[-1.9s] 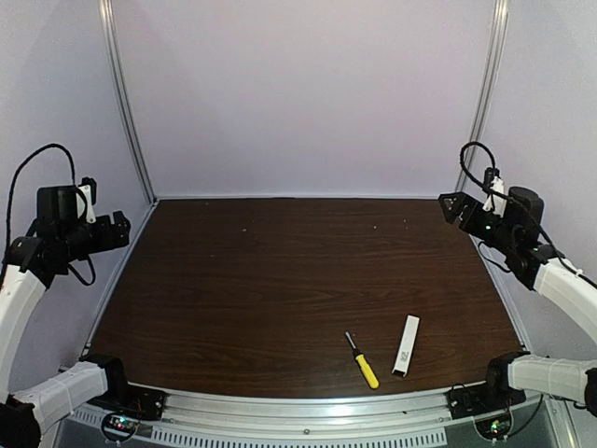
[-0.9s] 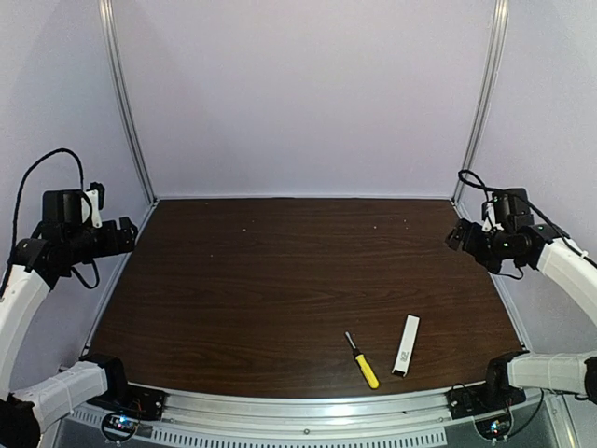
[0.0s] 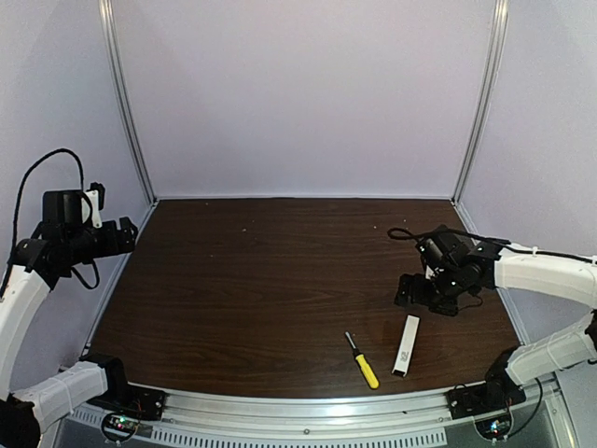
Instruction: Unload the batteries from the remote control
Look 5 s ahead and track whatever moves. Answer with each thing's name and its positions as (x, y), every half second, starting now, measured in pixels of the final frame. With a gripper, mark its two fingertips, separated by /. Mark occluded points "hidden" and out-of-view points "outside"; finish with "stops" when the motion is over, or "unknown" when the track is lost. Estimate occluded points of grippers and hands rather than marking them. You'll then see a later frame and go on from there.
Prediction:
white remote control: (406, 346) (406, 346) (406, 347) (402, 344) (367, 329) (332, 313) (311, 327) (297, 338) stops
white battery cover: (407, 344) (407, 344) (407, 345) (402, 343) (368, 327) (333, 311) (312, 325) (298, 336) stops
left gripper: (137, 230)/(129, 221) (139, 230)/(131, 222) (140, 231)/(132, 223) (140, 231)/(132, 223) (143, 231)/(135, 223) (145, 231)/(137, 223) (150, 233)/(142, 226) (153, 234)/(145, 228) (152, 234)/(144, 228) (147, 234)/(139, 227) (143, 233)/(135, 227)
right gripper: (396, 302)/(407, 304) (394, 318)/(414, 320) (396, 328)/(417, 329) (392, 329)/(409, 329) (353, 314)/(369, 313) (314, 300)/(329, 296) (294, 319)/(308, 312) (281, 335)/(295, 325) (288, 341)/(303, 331) (309, 352)/(315, 339) (325, 363)/(322, 347)

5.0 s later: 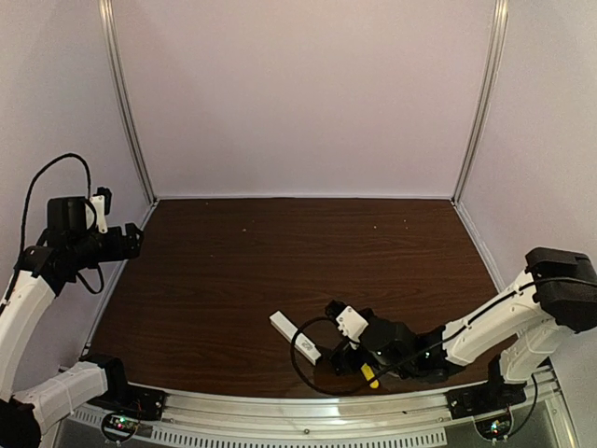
white remote control: (297, 338) (297, 338) (297, 338) (297, 338) (297, 338) (294, 336) (290, 335) (287, 325) (281, 310) (279, 303) (278, 298)
white battery cover: (298, 336) (298, 336) (298, 336) (298, 336) (298, 336) (294, 334) (290, 333) (287, 324) (281, 308) (279, 301) (278, 297)
left gripper: (143, 233)/(135, 227) (143, 233)/(135, 227) (142, 233)/(134, 227) (141, 233)/(134, 226) (141, 232)/(133, 226) (143, 234)/(137, 228) (167, 243)/(163, 238) (205, 255)/(202, 251) (245, 269)/(242, 264) (261, 278)/(259, 272) (270, 284)/(269, 277)
right gripper: (323, 364)/(320, 347) (316, 366)/(324, 350) (310, 362)/(320, 347) (307, 359)/(318, 346) (303, 356)/(315, 345) (303, 351)/(313, 341) (302, 349)/(310, 339) (300, 340)/(308, 330) (295, 326)/(303, 316) (292, 319)/(301, 309) (291, 315)/(300, 305)

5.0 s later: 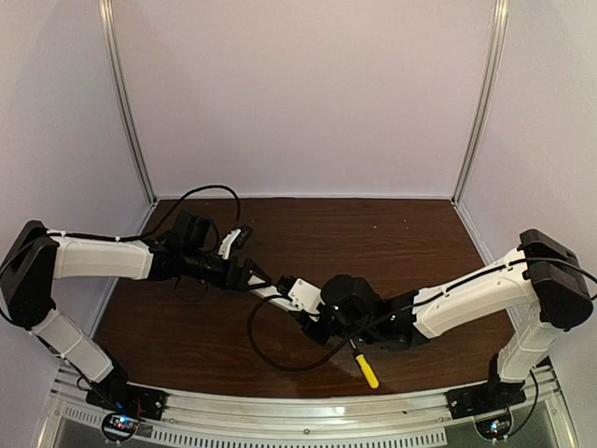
white remote control: (278, 299) (280, 295) (282, 291) (282, 286) (282, 285) (283, 280) (290, 269) (292, 270) (289, 275) stops
white battery cover: (278, 297) (280, 293) (282, 289) (282, 284) (282, 284) (283, 278) (290, 268) (292, 269) (289, 275) stops
left gripper: (271, 284)/(269, 277) (270, 283)/(267, 276) (269, 282)/(266, 275) (269, 283)/(266, 278) (254, 275)/(251, 270) (254, 266)/(251, 261) (258, 259)/(255, 254) (264, 256)/(262, 250) (269, 257)/(267, 250) stops
right gripper: (291, 315)/(299, 305) (293, 312)/(301, 302) (295, 309)/(303, 299) (295, 304)/(304, 294) (295, 304)/(305, 294) (296, 299)/(306, 289) (301, 290)/(312, 281) (302, 291)/(313, 281) (299, 295)/(310, 285) stops

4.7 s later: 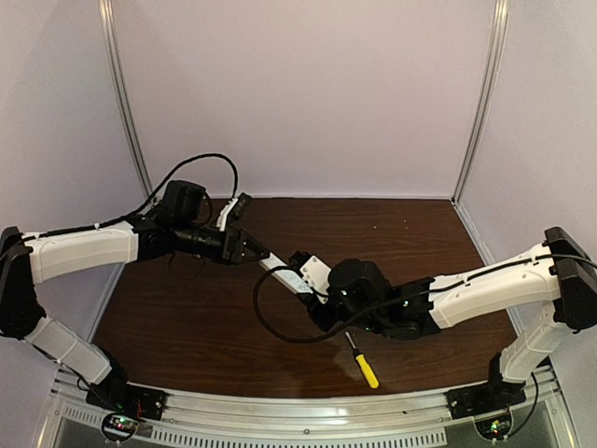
white remote control: (288, 276) (287, 279) (286, 281) (285, 284) (283, 290) (283, 306) (285, 316) (285, 321) stops
white battery cover: (288, 275) (288, 276) (287, 277) (286, 280) (283, 286) (283, 302) (285, 312) (285, 315) (285, 314) (286, 309) (289, 301)
left gripper: (270, 257)/(268, 251) (267, 257)/(266, 252) (264, 258)/(265, 253) (263, 261)/(263, 256) (259, 269)/(260, 264) (259, 286)/(260, 283) (261, 296)/(262, 292) (260, 299)/(261, 295) (261, 296)/(262, 293) (263, 289)/(264, 286) (266, 281)/(266, 277)
right gripper: (298, 295)/(310, 286) (298, 297)/(309, 287) (298, 299)/(308, 289) (296, 301)/(306, 292) (293, 307)/(303, 298) (293, 321)/(303, 311) (293, 330)/(304, 319) (290, 332)/(301, 319) (296, 324)/(301, 311) (315, 318)/(307, 303) (320, 319)/(312, 304)

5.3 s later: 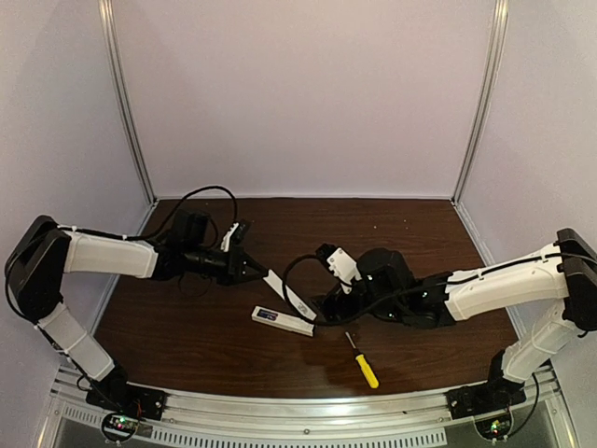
white battery cover: (290, 295) (276, 271) (218, 266) (177, 272) (167, 283) (168, 294) stops
left gripper: (267, 275)/(268, 272) (256, 252)/(256, 248) (210, 250)/(212, 248) (180, 260)/(183, 259) (172, 274)/(182, 271) (173, 281)/(196, 276) (188, 276)/(203, 272) (187, 267)/(195, 261) stops
right gripper: (319, 314)/(312, 299) (322, 308)/(313, 294) (324, 303)/(315, 290) (326, 302)/(317, 290) (327, 303)/(318, 291) (328, 304)/(319, 292) (328, 316)/(316, 301) (322, 331)/(306, 313) (306, 337)/(304, 319) (293, 337)/(302, 319) (290, 338)/(300, 319)

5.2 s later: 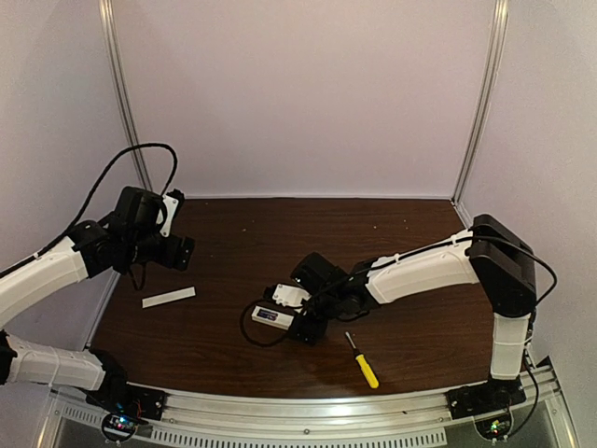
white remote control: (284, 321) (282, 323) (269, 334) (255, 340) (255, 340) (255, 340) (255, 340) (255, 340) (258, 340) (266, 338) (272, 334)
left gripper: (184, 269)/(191, 260) (184, 269)/(192, 260) (184, 268)/(192, 260) (188, 271)/(195, 262) (204, 286)/(214, 275) (230, 318)/(239, 309) (243, 335)/(254, 328) (247, 347)/(263, 344) (249, 349)/(267, 350) (254, 345)/(270, 348) (258, 341)/(272, 346)
right gripper: (290, 338)/(300, 319) (290, 351)/(300, 336) (275, 365)/(284, 351) (273, 362)/(275, 349) (326, 322)/(308, 306) (346, 307)/(335, 284) (352, 301)/(343, 278) stops

